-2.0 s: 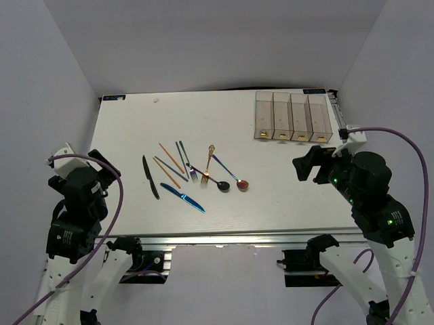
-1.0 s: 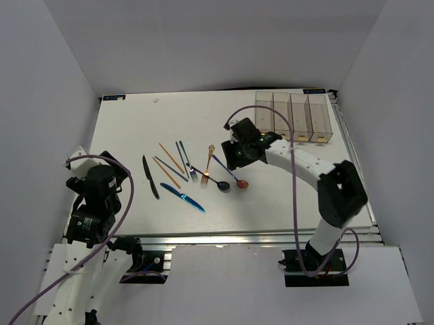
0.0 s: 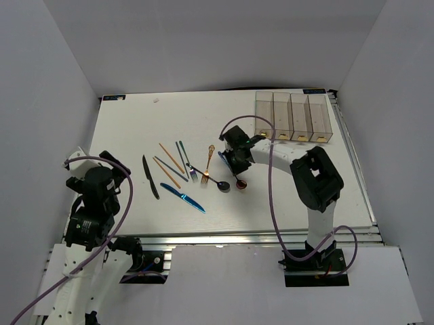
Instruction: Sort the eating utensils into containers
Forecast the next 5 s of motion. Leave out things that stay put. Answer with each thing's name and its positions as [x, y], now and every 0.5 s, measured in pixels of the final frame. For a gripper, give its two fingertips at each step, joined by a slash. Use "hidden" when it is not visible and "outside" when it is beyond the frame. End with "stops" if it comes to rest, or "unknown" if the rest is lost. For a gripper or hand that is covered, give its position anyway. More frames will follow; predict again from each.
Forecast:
iridescent spoon: [233, 171] [263, 98] [263, 103] [264, 110] [259, 117] stops
black spoon: [209, 177] [209, 177] [209, 177] [209, 177] [209, 177] [209, 177] [209, 177] [209, 172] [218, 151] [263, 112] [263, 111]
robot's right gripper: [235, 173]/[235, 173] [262, 106]/[262, 106] [264, 111]/[264, 111] [264, 111]/[269, 111] [248, 122]/[263, 120] [207, 173]/[219, 164] [213, 181]/[218, 176] [212, 177]/[212, 177] [218, 157]/[218, 157] [263, 114]/[263, 114] [264, 113]/[264, 113]

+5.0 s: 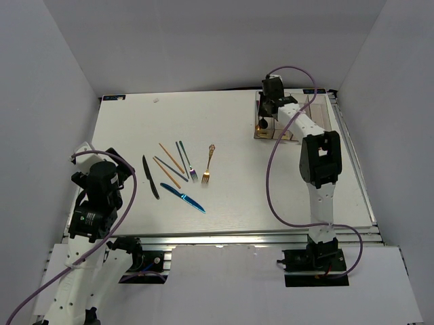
ornate gold fork: [208, 165] [208, 165] [208, 165] [208, 165] [210, 165] [212, 167] [215, 175] [222, 176] [242, 151] [280, 105] [284, 106]
robot's right gripper: [264, 113]/[264, 113] [257, 110]/[269, 110] [222, 124]/[243, 123] [203, 160]/[220, 159] [209, 161]/[212, 161] [213, 165]/[213, 165] [214, 171]/[214, 171] [221, 175]/[221, 175] [243, 149]/[243, 149] [280, 98]/[280, 98] [281, 104]/[294, 105]

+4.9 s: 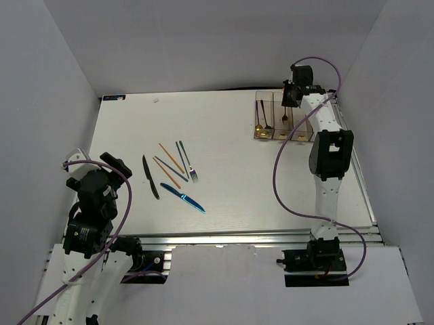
ornate gold fork: [285, 104] [282, 111] [280, 116] [280, 116] [280, 116] hidden hidden [280, 116] stops
iridescent fork with green handle: [189, 161] [189, 161] [189, 161] [189, 161] [188, 160] [210, 148] [244, 130] [273, 117] [279, 116] stops
robot's right gripper: [284, 104]/[286, 104] [265, 105]/[280, 106] [188, 155]/[197, 151] [191, 160]/[200, 155] [187, 162]/[193, 159] [192, 162]/[192, 162] [234, 143]/[234, 143] [282, 113]/[282, 113] [273, 112]/[291, 113] [225, 136]/[245, 130] [219, 171]/[238, 163]

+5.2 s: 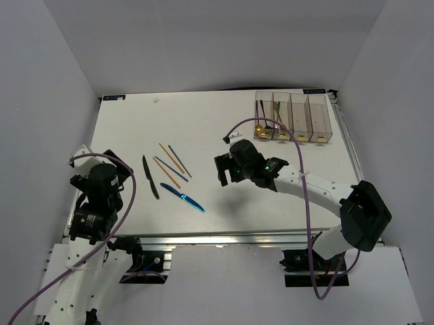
shiny blue knife: [183, 198] [183, 198] [183, 198] [183, 198] [182, 199] [189, 208] [207, 197] [236, 175] [275, 130] [301, 106] [303, 107]
robot's right gripper: [219, 177]/[238, 169] [184, 190]/[195, 180] [176, 194]/[182, 186] [171, 195]/[176, 188] [174, 195]/[175, 193] [180, 204]/[182, 202] [200, 196]/[202, 194] [228, 169]/[230, 167] [277, 122]/[280, 122] [300, 97]/[303, 98] [304, 99]/[306, 99]

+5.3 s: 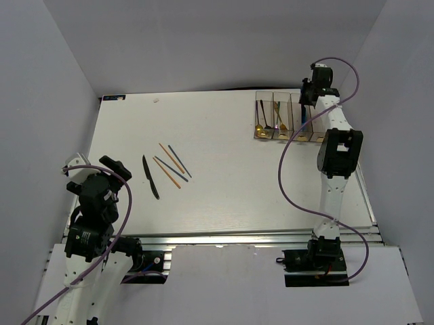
shiny blue knife: [303, 108] [298, 119] stops
black knife: [151, 177] [151, 177] [151, 177] [151, 177] [151, 177] [153, 177] [169, 179] [177, 182] [176, 187] [169, 195] [169, 195]
robot's left gripper: [97, 177]/[118, 162] [99, 176]/[120, 161] [131, 178]/[150, 169] [143, 188]/[156, 181] [147, 191]/[156, 187] [153, 188]/[156, 186] [169, 190]/[172, 189] [176, 196]/[179, 195] [180, 192]/[183, 191] [174, 188]/[175, 188] [126, 189]/[146, 174]
robot's right gripper: [302, 100]/[306, 101] [285, 98]/[304, 100] [238, 157]/[258, 153] [244, 177]/[263, 174] [244, 179]/[263, 176] [241, 181]/[260, 178] [225, 184]/[240, 181] [196, 177]/[209, 179] [176, 177]/[185, 178] [182, 182]/[182, 182] [165, 192]/[180, 184]

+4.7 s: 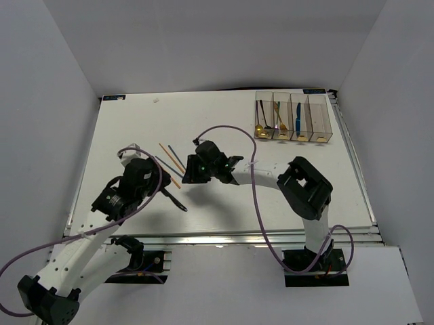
black knife: [169, 195] [169, 195] [169, 195] [169, 195] [169, 195] [175, 198] [186, 193] [190, 199] [187, 202] stops
robot's left gripper: [154, 183]/[169, 175] [110, 181]/[130, 163] [97, 181]/[118, 163] [98, 180]/[119, 163] [98, 181]/[119, 163] [99, 181]/[119, 163] [96, 182]/[116, 164] [100, 180]/[120, 163] [131, 187]/[151, 173] [152, 201]/[172, 188] [181, 204]/[202, 193]
robot's right gripper: [182, 181]/[188, 181] [160, 204]/[174, 193] [168, 201]/[174, 195] [175, 204]/[181, 198] [177, 204]/[179, 202] [183, 207]/[186, 205] [193, 201]/[195, 199] [199, 199]/[201, 198] [200, 198]/[205, 195] [228, 183]/[248, 176] [252, 172]/[274, 170]

